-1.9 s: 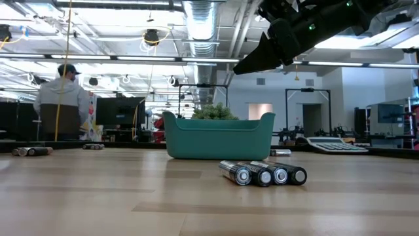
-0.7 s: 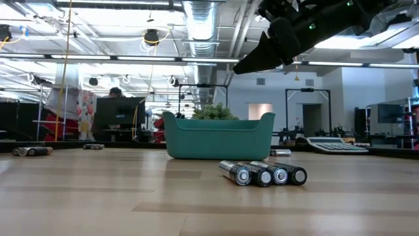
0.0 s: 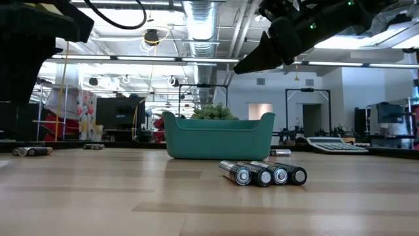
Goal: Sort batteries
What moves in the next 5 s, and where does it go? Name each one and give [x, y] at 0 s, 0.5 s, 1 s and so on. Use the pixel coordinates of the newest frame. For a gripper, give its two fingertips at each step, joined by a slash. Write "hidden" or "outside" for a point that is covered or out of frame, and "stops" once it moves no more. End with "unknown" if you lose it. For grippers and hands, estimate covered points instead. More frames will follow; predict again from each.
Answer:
robot's left gripper: outside/[11, 101] outside outside outside outside outside outside outside outside [132, 43]/[140, 45] [162, 88]/[167, 92]
robot's right gripper: [234, 71]/[237, 72] [234, 70]/[236, 71] [234, 69]/[236, 70] [234, 69]/[236, 70] [234, 69]/[236, 70] [234, 69]/[236, 70] [234, 71]/[237, 72] [234, 71]/[237, 72] [236, 62]/[238, 63] [280, 53]/[281, 55] [285, 97]/[287, 97]

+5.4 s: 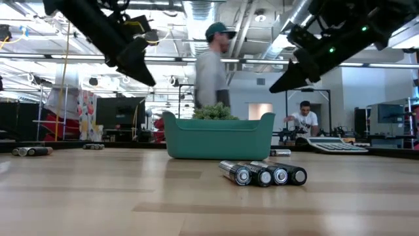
robot's left gripper: [151, 84]/[153, 85] [162, 98]/[164, 97] [169, 109]/[171, 109] [180, 126]/[180, 126] [185, 136]/[185, 136] stops
robot's right gripper: [270, 92]/[273, 92] [266, 103]/[272, 103] [263, 105]/[269, 105] [264, 102]/[270, 101] [264, 102]/[270, 101] [270, 118]/[274, 118] [286, 135]/[288, 133] [291, 138]/[292, 137] [289, 144]/[291, 143] [285, 156]/[287, 154] [283, 156]/[284, 154]

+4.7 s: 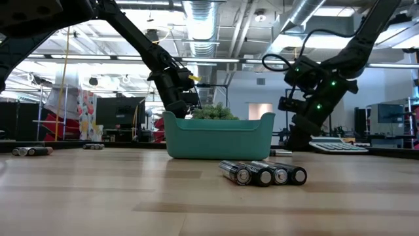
black and silver battery: [280, 152] [278, 152] [277, 151] [271, 137] [262, 117] [233, 85] [193, 53] hidden hidden hidden hidden
robot's left gripper: [184, 136]/[184, 136] [184, 136]/[184, 136] [184, 136]/[184, 136] [184, 135]/[185, 134] [182, 112]/[183, 111] [180, 69]/[181, 65] [167, 13]/[167, 7] outside outside outside outside
robot's right gripper: [283, 156]/[285, 154] [281, 155]/[282, 155] [279, 153]/[279, 153] [277, 142]/[277, 142] [272, 119]/[272, 119] [244, 84]/[244, 84] [185, 45]/[185, 46] outside outside outside outside

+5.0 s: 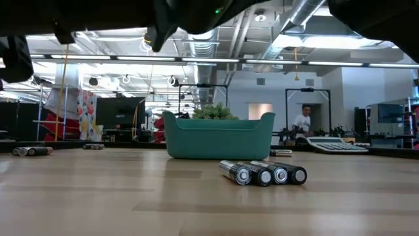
robot's left gripper: outside outside outside outside outside outside outside outside [199, 8]/outside [203, 43]/[203, 39] [187, 73]/[187, 72]
robot's right gripper: outside outside outside outside outside outside outside [212, 3]/[212, 3] [303, 32]/[303, 32] [320, 37]/[320, 37] [312, 39]/[312, 39]

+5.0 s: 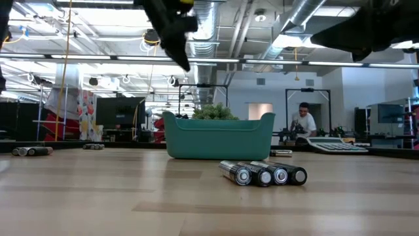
robot's left gripper: [187, 73]/[187, 72] [183, 120]/[182, 120] [185, 136]/[184, 136] [184, 139]/[182, 140] [183, 142]/[182, 143] [183, 142]/[183, 143] [187, 140]/[186, 141] [187, 150]/[185, 151] [188, 152]/[187, 153] [187, 152]/[187, 153] [178, 149]/[178, 149]
robot's right gripper: [312, 39]/[312, 39] [309, 27]/[309, 27] [303, 37]/[303, 37] [295, 43]/[295, 43] stops

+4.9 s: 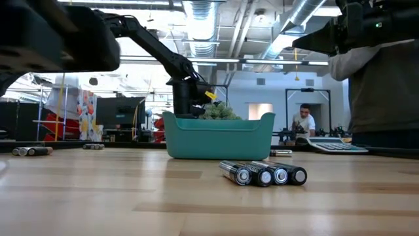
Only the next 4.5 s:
black battery: hidden hidden hidden [175, 115] [186, 88] [215, 81] hidden hidden hidden hidden
robot's left gripper: [181, 149]/[181, 149] [171, 147]/[171, 146] [172, 132]/[172, 132] [167, 115]/[167, 114] [175, 90]/[174, 90] [201, 87]/[200, 86] [198, 105]/[196, 103] [217, 65]/[217, 62] [177, 52]/[177, 50] [159, 73]/[159, 71]
robot's right gripper: [293, 44]/[293, 44] [293, 45]/[293, 45] [293, 45]/[293, 45] [292, 38]/[292, 38] [292, 40]/[292, 40] [293, 39]/[293, 39] [294, 36]/[294, 36] [293, 41]/[293, 41] [291, 45]/[291, 45] [282, 67]/[282, 67]

